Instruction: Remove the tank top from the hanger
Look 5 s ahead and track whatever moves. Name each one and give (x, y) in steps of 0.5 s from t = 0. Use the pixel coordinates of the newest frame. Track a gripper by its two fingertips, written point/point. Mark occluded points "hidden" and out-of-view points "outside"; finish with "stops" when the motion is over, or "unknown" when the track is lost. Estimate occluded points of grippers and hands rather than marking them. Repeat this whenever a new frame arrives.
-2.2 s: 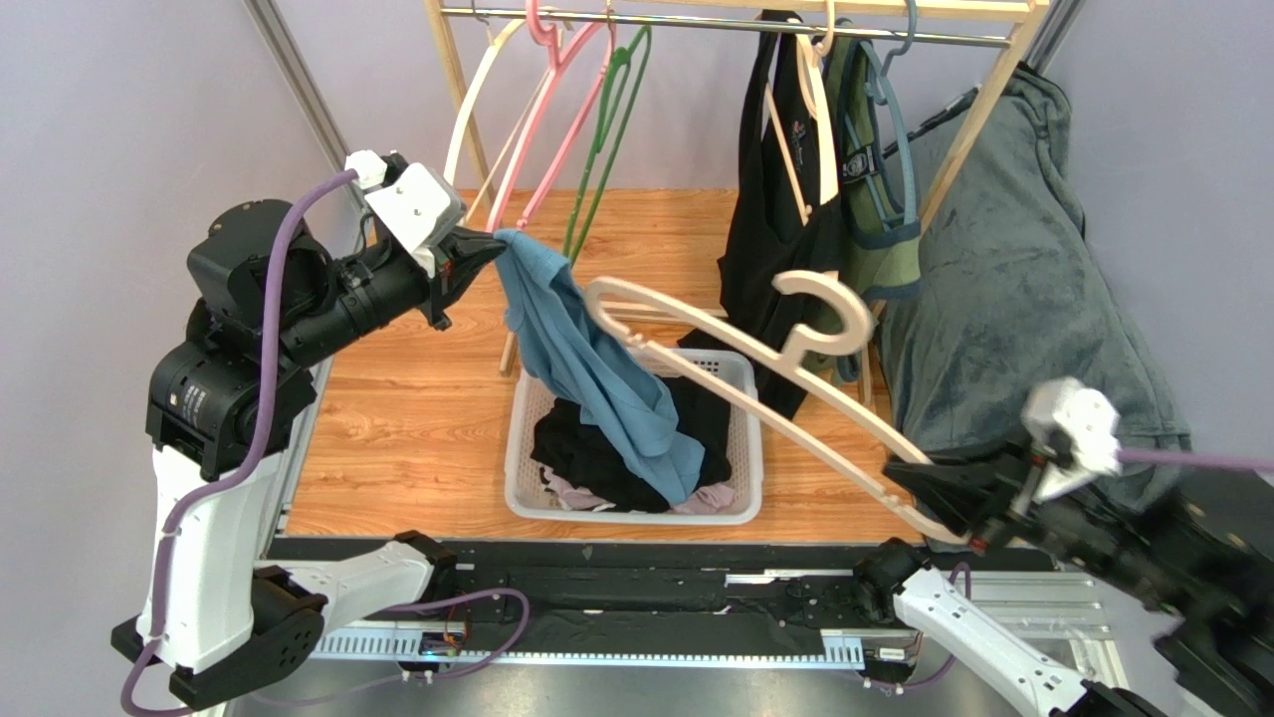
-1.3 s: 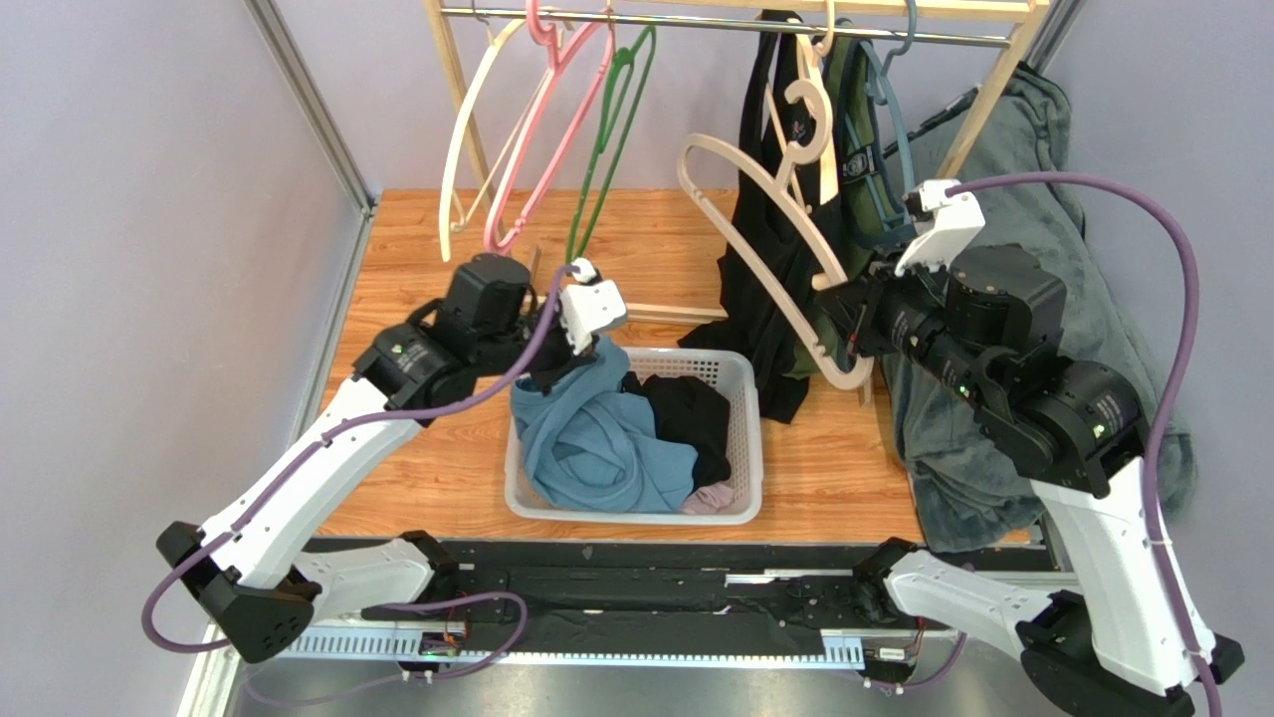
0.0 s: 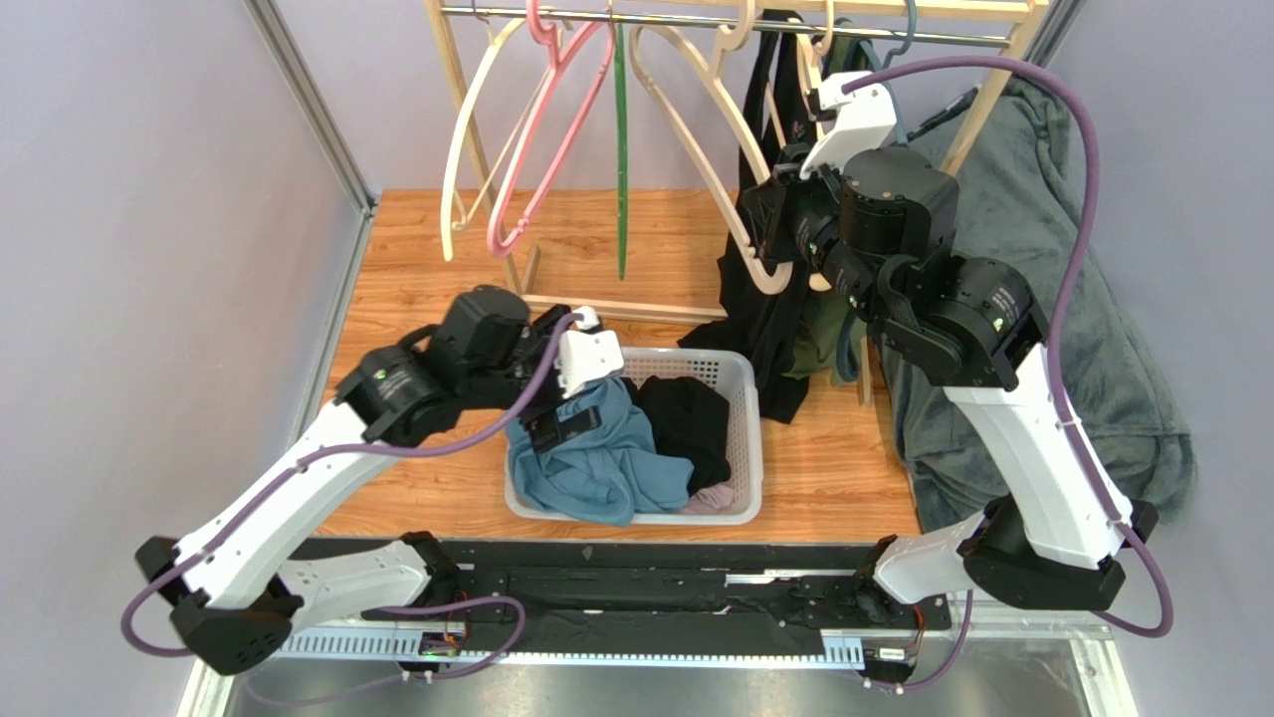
beige plastic hanger: (711, 143) (689, 132) (692, 131) (682, 128) (641, 131) stops
robot's left gripper: (572, 361)/(590, 426) (551, 386)/(561, 458) (547, 392)/(555, 465) (547, 396)/(554, 469) (548, 393)/(555, 466) (548, 388)/(556, 461) (548, 385)/(556, 458) (546, 384)/(555, 457) stops
robot's right gripper: (751, 194)/(753, 194) (720, 175)/(721, 175) (721, 174)/(723, 174) (717, 170)/(718, 170) (656, 188)/(678, 186) (735, 164)/(781, 162) (782, 179)/(835, 180) (788, 195)/(810, 194) (783, 185)/(794, 185) (800, 165)/(812, 164) (740, 150)/(790, 151)

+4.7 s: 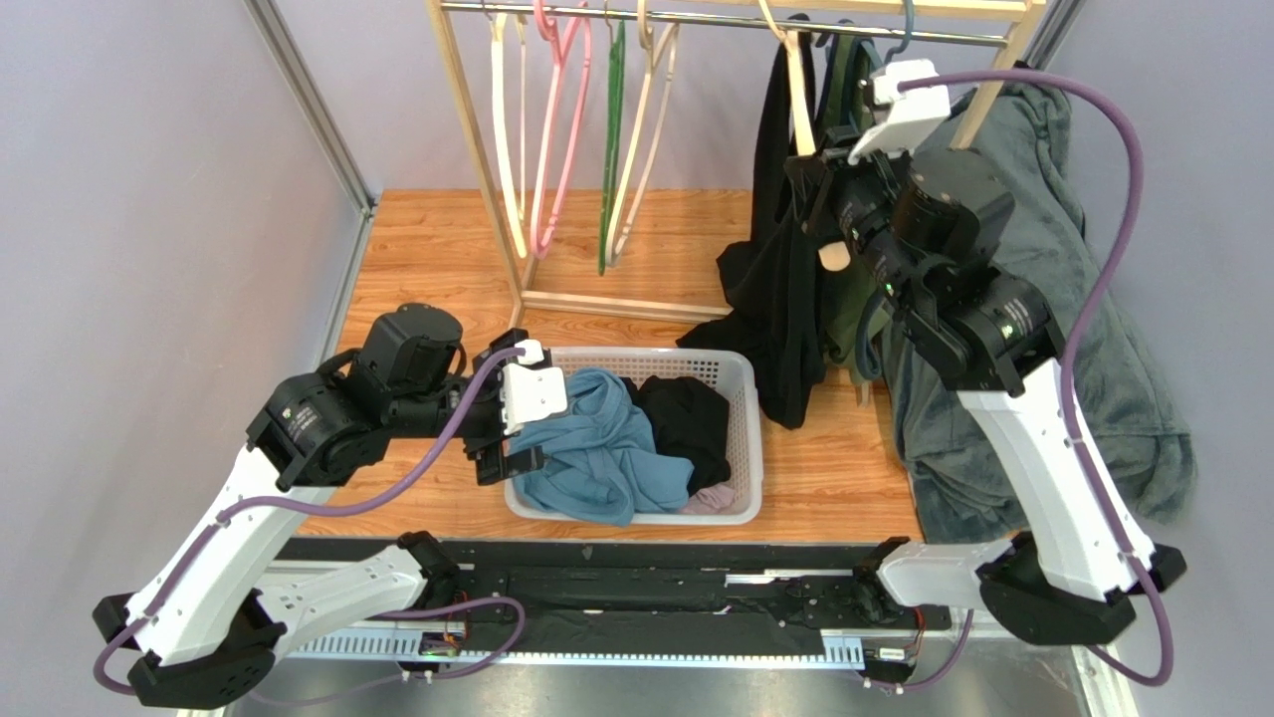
black tank top: (778, 243) (750, 227) (746, 223) (754, 226) (753, 217) stops
cream hanger with crossbar: (808, 129) (768, 128) (763, 126) (775, 129) (766, 119) (760, 114) (758, 114) (763, 116) (762, 115) (759, 114) (751, 114)
robot's right gripper: (789, 161)/(800, 160) (737, 190)/(809, 190) (778, 206)/(793, 206) (785, 199)/(801, 199) (778, 164)/(793, 164) (754, 197)/(805, 197) (758, 208)/(778, 207) (766, 199)/(783, 198) (747, 166)/(783, 166) (742, 159)/(812, 162) (752, 182)/(763, 182)

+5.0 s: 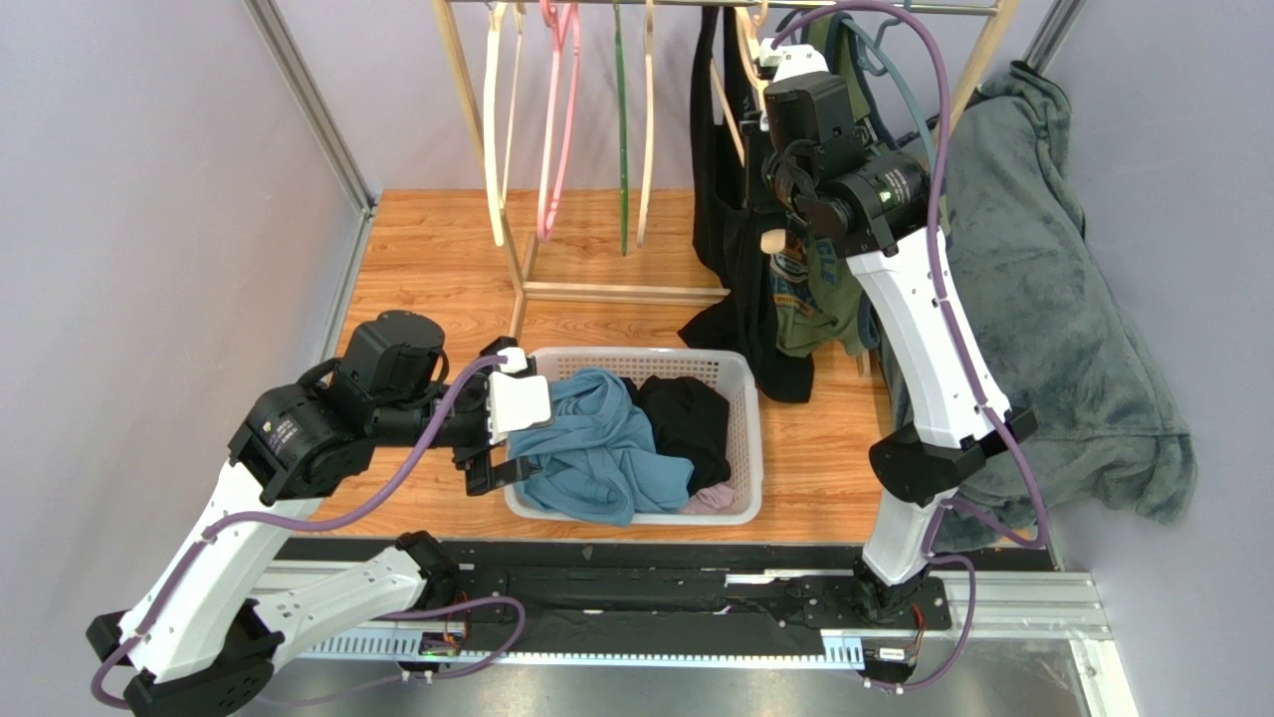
black tank top: (746, 211) (745, 211) (746, 209) (755, 222) (780, 217) (777, 234) (776, 216) (762, 230) (705, 224) (661, 190) (629, 230)
cream hanger with crossbar: (751, 114) (751, 114) (760, 110) (774, 147) (839, 106) (916, 71) (944, 32) (962, 11) (857, 4) (788, 2) (728, 66)
robot's right gripper: (750, 181)/(762, 181) (748, 171)/(761, 171) (757, 169)/(770, 169) (782, 237)/(795, 236) (861, 274)/(872, 267) (886, 247)/(895, 235) (886, 184)/(893, 169) (887, 138)/(892, 121) (802, 67)/(806, 54) (732, 24)/(734, 14) (664, 120)/(667, 111)

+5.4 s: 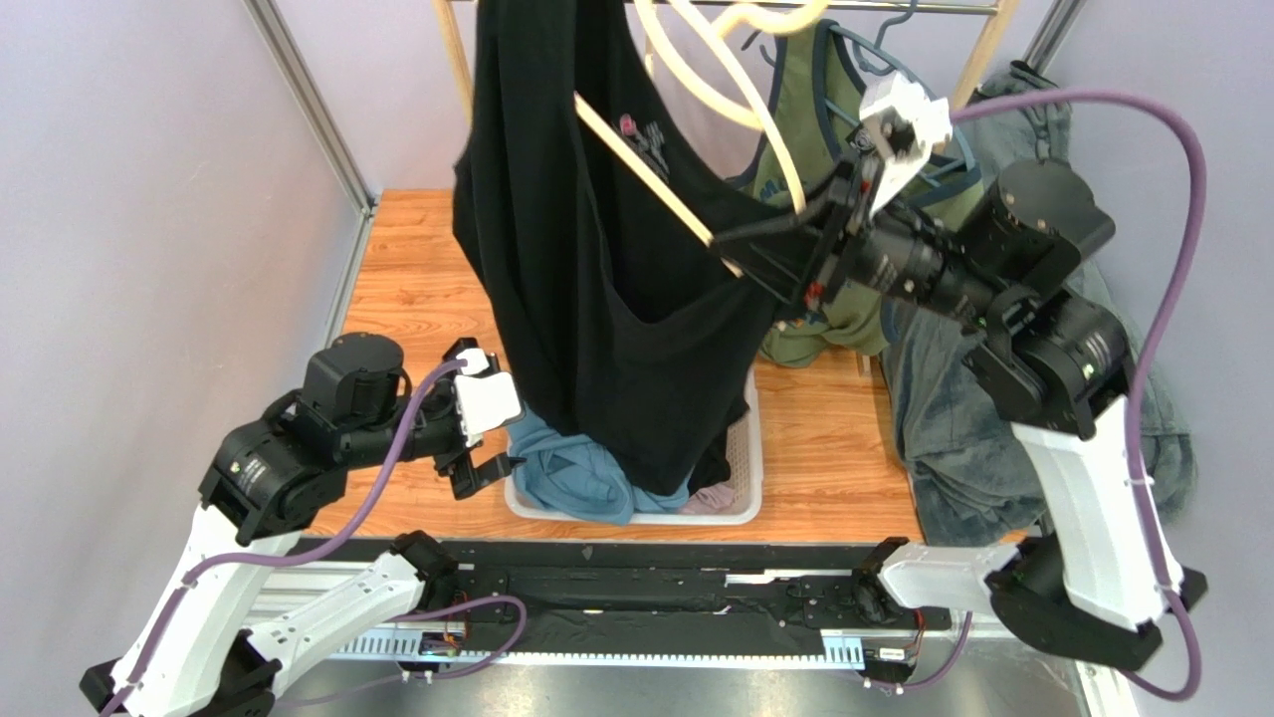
black tank top: (607, 263) (652, 362) (649, 385) (647, 393) (647, 394) (654, 393) (656, 392) (655, 392) (655, 392) (659, 394) (669, 408)
cream hanger with crossbar: (687, 116) (677, 271) (674, 314) (667, 330) (665, 329) (682, 333) (685, 333) (685, 334) (687, 335) (715, 349) (732, 368)
robot's left gripper: (505, 385)/(527, 457) (489, 339)/(520, 419) (549, 299)/(585, 362) (562, 287)/(592, 322) (575, 304)/(575, 304) (545, 286)/(555, 297) (573, 305)/(607, 350) (581, 295)/(609, 328) (590, 298)/(590, 298) (567, 284)/(567, 284) (546, 264)/(546, 264)
robot's right gripper: (715, 240)/(721, 230) (758, 366)/(765, 356) (763, 407)/(770, 397) (749, 417)/(755, 406) (748, 415)/(754, 405) (776, 421)/(783, 410) (767, 420)/(774, 410) (762, 417)/(769, 407) (765, 426)/(772, 416) (795, 435)/(802, 425) (827, 461)/(834, 451)

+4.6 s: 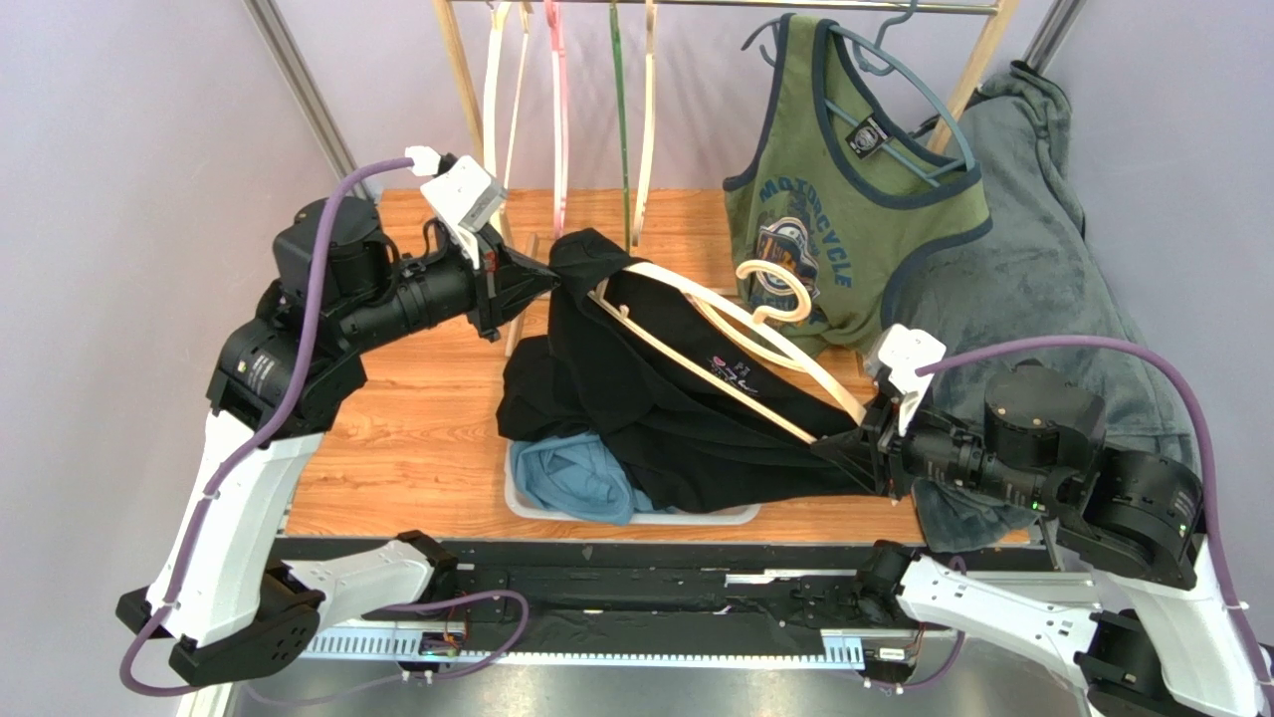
black tank top: (661, 394) (672, 414) (685, 432) (682, 439) (664, 436) (650, 432) (647, 432) (647, 432) (647, 427) (639, 408) (634, 418)
cream hanger with crossbar: (727, 354) (734, 373) (741, 364) (714, 348) (656, 367) (608, 397) (584, 400) (574, 386) (549, 371) (525, 326) (517, 327)
robot's left gripper: (558, 274)/(558, 274) (544, 272)/(544, 272) (552, 301)/(556, 306) (510, 322)/(543, 392) (483, 333)/(501, 437) (544, 321)/(547, 413) (543, 380)/(543, 403) (541, 371)/(542, 380) (521, 350)/(524, 360) (486, 309)/(491, 317) (473, 328)/(479, 337)
robot's right gripper: (809, 445)/(816, 434) (830, 472)/(836, 461) (844, 478)/(849, 466) (810, 446)/(816, 434) (770, 433)/(773, 419) (727, 441)/(729, 427) (712, 433)/(714, 419) (701, 418)/(703, 404) (679, 380)/(695, 343) (680, 356)/(730, 294) (692, 380)/(744, 343)

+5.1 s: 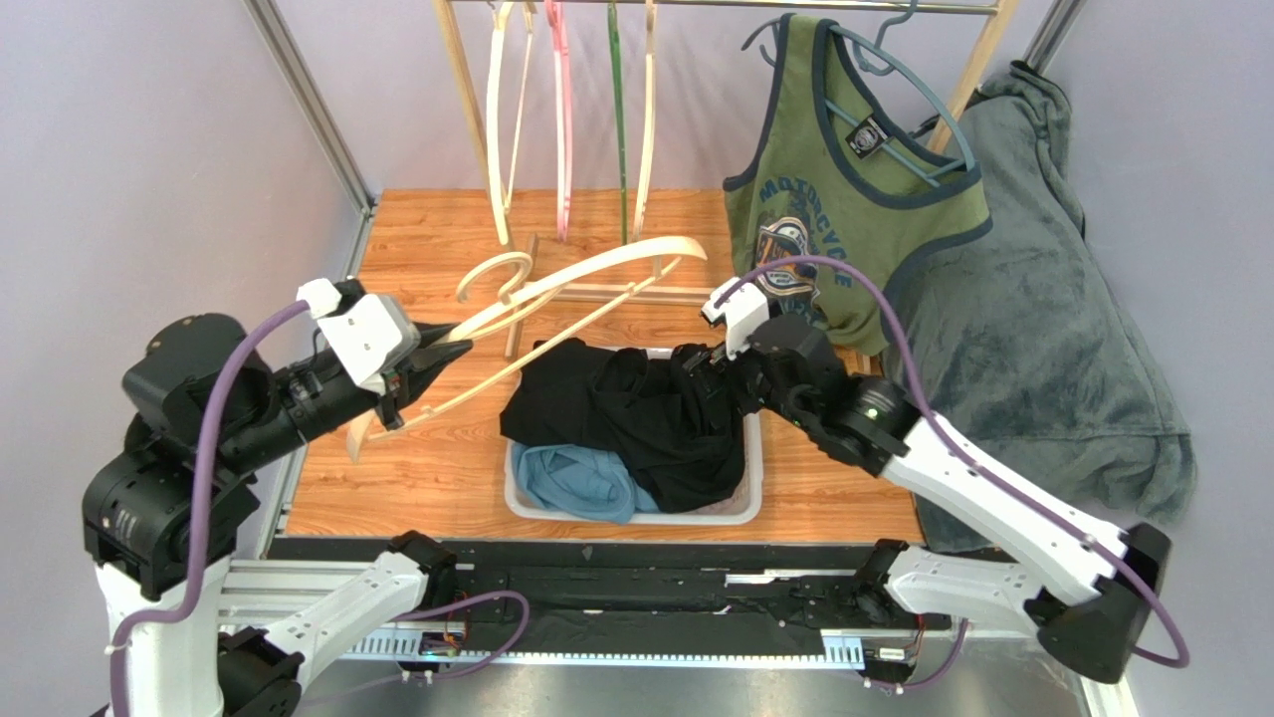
black tank top: (633, 420) (631, 420) (631, 420) (631, 415) (631, 417) (632, 422) (633, 421) (637, 421) (661, 433) (652, 428) (649, 428)
cream hanger with crossbar: (516, 329) (494, 303) (496, 306) (497, 306) (496, 302) (486, 292) (464, 277) (451, 276) (451, 269) (473, 295) (502, 335)
robot's left gripper: (467, 327)/(472, 336) (425, 314)/(433, 322) (427, 316)/(435, 324) (428, 317)/(435, 325) (431, 313)/(438, 321) (426, 311)/(433, 320) (397, 294)/(406, 301) (383, 297)/(392, 305) (378, 291)/(387, 299) (397, 305)/(405, 314) (451, 346)/(457, 354)
robot's right gripper: (696, 387)/(747, 356) (690, 391)/(728, 381) (698, 397)/(709, 395) (683, 374)/(683, 374) (682, 419)/(682, 419) (685, 419)/(716, 405) (615, 365)/(623, 359) (561, 391)/(561, 391) (625, 431)/(625, 431) (593, 431)/(593, 431) (606, 436)/(637, 407)

